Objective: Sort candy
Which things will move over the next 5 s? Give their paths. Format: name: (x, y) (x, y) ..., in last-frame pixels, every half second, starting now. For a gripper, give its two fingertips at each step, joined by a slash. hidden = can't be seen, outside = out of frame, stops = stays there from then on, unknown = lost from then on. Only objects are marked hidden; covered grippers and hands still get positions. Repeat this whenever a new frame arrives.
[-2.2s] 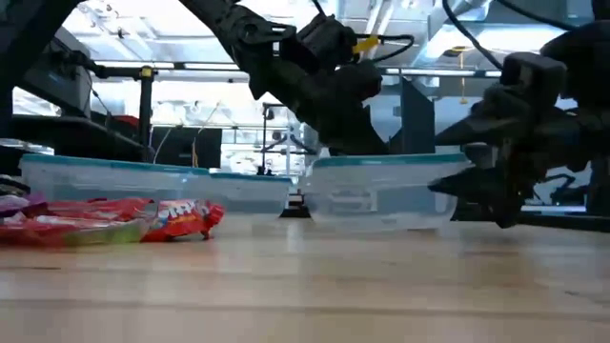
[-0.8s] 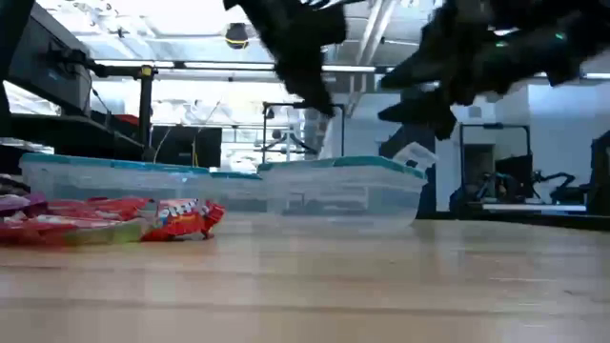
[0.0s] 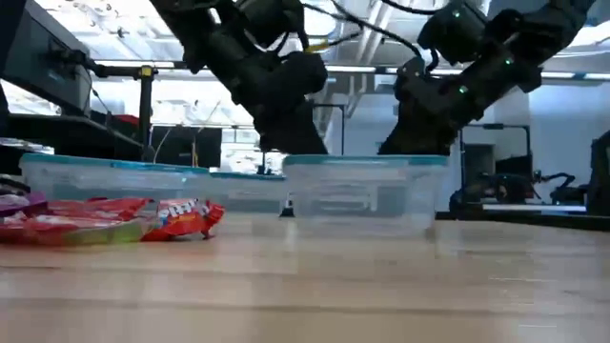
clear plastic container: (364, 196) (385, 194) (388, 194) (335, 192) (331, 194) (335, 194) (330, 193) (324, 193) (323, 193) (320, 193) (310, 191)
clear lid with teal rim: (365, 162) (388, 158) (391, 160) (338, 155) (332, 160) (335, 160) (330, 159) (323, 159) (322, 158) (320, 157) (310, 154)
robot's left gripper: (333, 155)/(333, 155) (321, 83)/(321, 83) (320, 172)/(320, 172) (368, 113)/(368, 113) (354, 171)/(354, 171) (363, 174)/(363, 174) (371, 203)/(371, 203) (371, 208)/(371, 208) (374, 207)/(374, 207) (379, 200)/(379, 200) (383, 123)/(383, 123)
robot's right gripper: (373, 161)/(381, 170) (375, 87)/(377, 113) (391, 161)/(393, 176) (393, 103)/(399, 119) (477, 106)/(474, 156) (439, 168)/(438, 197) (403, 176)/(404, 204) (400, 165)/(394, 193) (404, 52)/(386, 82) (441, 137)/(426, 164) (435, 176)/(426, 193)

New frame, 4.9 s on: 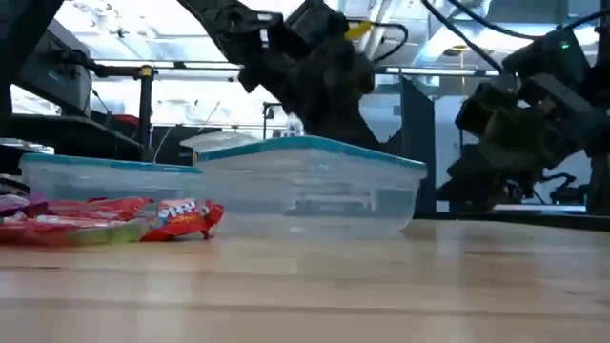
clear plastic container: (311, 191) (309, 191) (313, 191) (317, 190) (323, 189) (313, 191) (297, 192) stops
clear lid with teal rim: (311, 154) (309, 154) (314, 153) (318, 149) (324, 148) (315, 153) (299, 156) stops
robot's left gripper: (388, 139)/(388, 139) (334, 172)/(334, 172) (342, 192)/(342, 192) (368, 215)/(368, 215) (372, 214)/(372, 214) (383, 139)/(383, 139) (343, 57)/(343, 57) (324, 68)/(324, 68) (301, 103)/(301, 103) (273, 98)/(273, 98) (276, 96)/(276, 96)
robot's right gripper: (443, 177)/(431, 196) (422, 174)/(414, 190) (420, 165)/(410, 181) (434, 164)/(419, 182) (470, 56)/(453, 74) (467, 1)/(451, 18) outside (395, 36)/(371, 56) (416, 107)/(390, 108) (421, 123)/(395, 116) (376, 161)/(364, 144)

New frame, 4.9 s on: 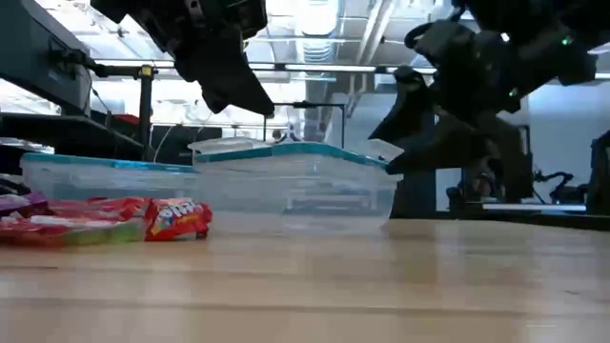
clear lid with teal rim: (297, 156) (315, 135) (333, 114) (358, 102) (414, 129) (454, 159) (472, 196) (474, 217) (472, 220) stops
robot's left gripper: (276, 96)/(276, 96) (277, 96)/(277, 96) (277, 49)/(277, 49) outside (244, 3)/(244, 3) (248, 10)/(248, 10) (247, 11)/(247, 11) (244, 18)/(244, 18) (237, 23)/(237, 23) (232, 26)/(232, 26) (229, 31)/(229, 31)
robot's right gripper: (383, 169)/(367, 146) (354, 121)/(354, 120) (339, 75)/(339, 75) (385, 27)/(385, 27) (431, 64)/(431, 64) (447, 89)/(447, 89) (461, 176)/(461, 176) (459, 168)/(465, 165) (378, 138)/(385, 149) (351, 177)/(361, 184) (361, 207)/(363, 207)

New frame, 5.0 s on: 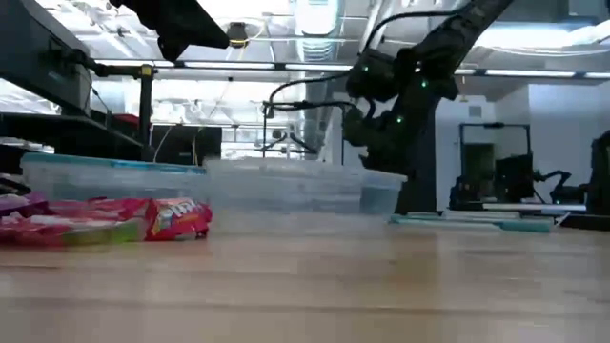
clear plastic container: (303, 192) (398, 136) (434, 181) (447, 189) (451, 193) stops
clear lid with teal rim: (469, 222) (469, 222) (469, 222) (476, 223) (481, 224) stops
clear container with teal lid: (116, 189) (116, 189) (116, 189) (116, 189) (116, 189) (133, 188) (163, 189) (193, 190) (220, 190) (244, 185) (263, 186)
clear container with teal lid: (238, 193) (238, 193) (238, 193) (238, 193) (238, 193) (245, 194) (253, 195) stops
red Skittles bag: (173, 220) (173, 220) (173, 220) (173, 220) (173, 220) (173, 220) (175, 221) (178, 221) (175, 224) (158, 226) (158, 226)
red and green candy packet: (78, 232) (78, 232) (78, 232) (78, 232) (78, 232) (78, 232) (77, 232) (74, 233) (61, 235) (25, 239) (25, 239)
red candy packet: (99, 210) (99, 210) (99, 210) (99, 210) (99, 210) (99, 210) (99, 210) (99, 212) (96, 212) (86, 214) (86, 214)
robot's left gripper: (229, 31)/(229, 31) (230, 31)/(230, 31) (229, 31)/(229, 31) (229, 32)/(229, 32) (194, 100)/(194, 100) (176, 168)/(176, 168) (228, 143)/(228, 143) (175, 150)/(175, 150) (254, 150)/(254, 150) (252, 78)/(252, 78) (276, 155)/(276, 155)
robot's right gripper: (361, 207)/(363, 207) (436, 140)/(436, 140) (472, 172)/(472, 172) (486, 178)/(489, 178) (457, 147)/(461, 152) (445, 147)/(442, 155) (427, 118)/(422, 128) (427, 120)/(423, 130) (439, 134)/(437, 145) (416, 107)/(414, 122) (418, 154)/(410, 176)

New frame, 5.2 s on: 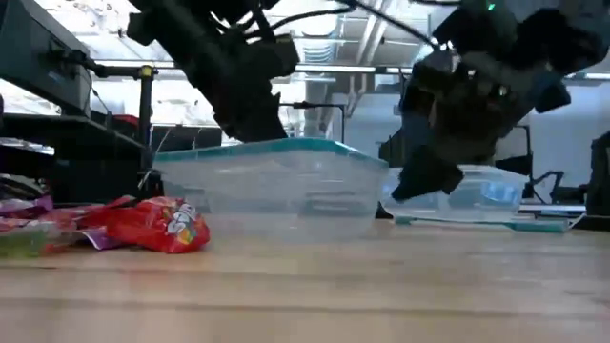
clear container with teal lid: (271, 187) (255, 183) (224, 179) (221, 187) (224, 190) (208, 187) (208, 186) (229, 186) stops
red and green candy packet: (25, 239) (24, 239) (20, 240) (11, 241) stops
red candy packet: (86, 214) (82, 215) (71, 216) (59, 216) stops
robot's left gripper: (281, 173)/(281, 173) (280, 157)/(280, 157) (233, 125)/(233, 125) (221, 179)/(221, 179) (242, 138)/(242, 138) (185, 102)/(185, 102) (134, 143)/(134, 143) (165, 118)/(165, 118) (154, 132)/(154, 132) (246, 132)/(246, 132) (249, 196)/(249, 196)
robot's right gripper: (400, 183)/(394, 199) (355, 185)/(352, 197) (353, 138)/(343, 158) (355, 140)/(345, 161) (350, 162)/(347, 172) (326, 174)/(325, 185) (300, 166)/(301, 179) (311, 171)/(307, 186) (311, 177)/(309, 191) (311, 190)/(312, 202) (310, 178)/(308, 193)

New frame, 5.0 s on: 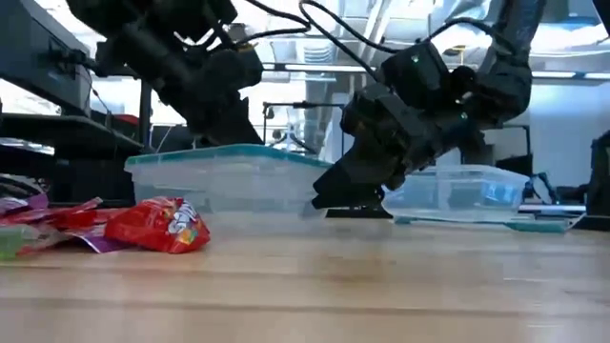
clear container with teal lid: (229, 189) (225, 189) (218, 189) (224, 189) (238, 189) (253, 189) (237, 186) (230, 186) (243, 188) (253, 188) (255, 189)
robot's left gripper: (249, 196)/(249, 196) (250, 199)/(250, 199) (250, 199)/(250, 199) (251, 198)/(251, 198) (250, 199)/(250, 199) (253, 198)/(253, 198) (247, 147)/(247, 147) (173, 166)/(173, 166) (221, 93)/(221, 93) (270, 118)/(270, 118) (279, 174)/(279, 174)
robot's right gripper: (310, 178)/(308, 193) (303, 77)/(293, 96) (346, 176)/(340, 184) (322, 195)/(321, 200) (329, 153)/(321, 168) (347, 123)/(336, 143) (327, 75)/(322, 87) (278, 163)/(279, 164) (328, 116)/(328, 116) (393, 160)/(388, 167) (346, 185)/(346, 188)

